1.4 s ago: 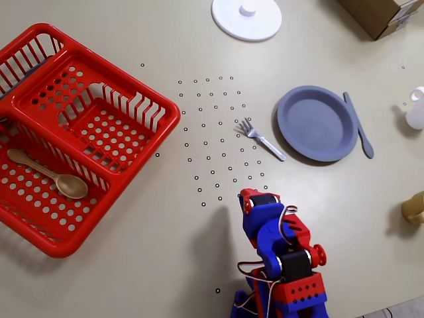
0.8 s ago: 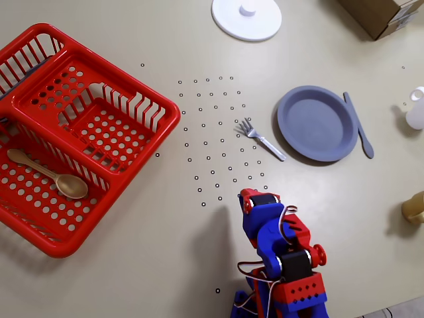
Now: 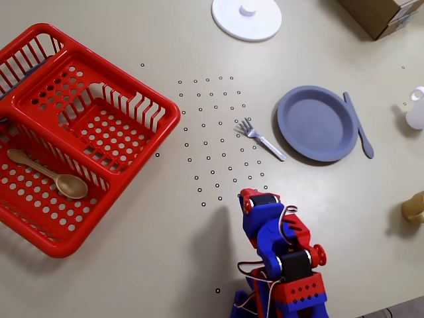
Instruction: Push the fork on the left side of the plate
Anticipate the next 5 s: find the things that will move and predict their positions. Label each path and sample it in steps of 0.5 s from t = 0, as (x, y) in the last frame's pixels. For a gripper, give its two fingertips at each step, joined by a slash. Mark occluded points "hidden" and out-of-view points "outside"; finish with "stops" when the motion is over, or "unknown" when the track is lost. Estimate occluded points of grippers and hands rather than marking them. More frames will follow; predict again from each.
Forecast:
red and blue gripper: (242, 191)/(240, 195) (242, 191)/(240, 195) (236, 197)/(234, 202) (233, 157)/(231, 161) (235, 142)/(233, 145) (241, 143)/(239, 146) (244, 140)/(242, 144) (244, 134)/(241, 137) (242, 132)/(240, 136) (243, 132)/(240, 135) (249, 129)/(246, 132)

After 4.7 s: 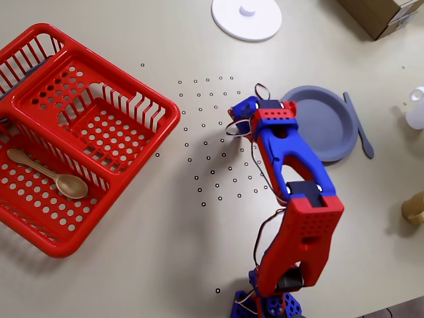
red and blue gripper: (244, 131)/(241, 134) (252, 127)/(250, 131) (258, 125)/(256, 128) (256, 115)/(253, 119) (246, 101)/(244, 106) (245, 131)/(242, 136) (244, 156)/(242, 161) (244, 188)/(242, 193) (244, 191)/(242, 195) stops

